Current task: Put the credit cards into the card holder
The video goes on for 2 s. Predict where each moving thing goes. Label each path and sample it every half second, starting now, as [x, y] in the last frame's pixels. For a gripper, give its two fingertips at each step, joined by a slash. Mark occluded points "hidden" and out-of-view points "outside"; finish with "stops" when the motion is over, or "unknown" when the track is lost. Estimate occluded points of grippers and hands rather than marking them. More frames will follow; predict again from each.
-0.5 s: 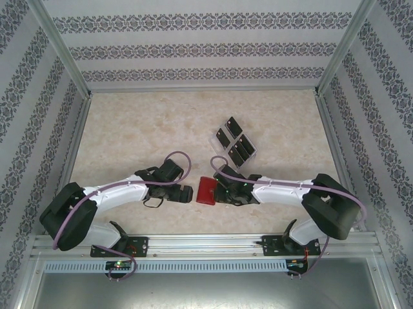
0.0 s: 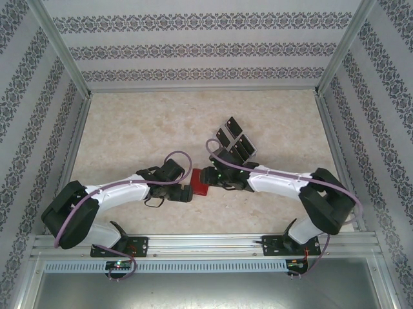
robot's left gripper: [167, 193]/[188, 195] [171, 173]/[193, 174] [132, 132]/[157, 129] [109, 143]/[134, 141] [120, 150]/[142, 150]
robot's right gripper: [203, 177]/[212, 179] [238, 147]/[253, 152] [287, 127]/[309, 140] [283, 142]/[305, 149] [270, 145]/[292, 148]

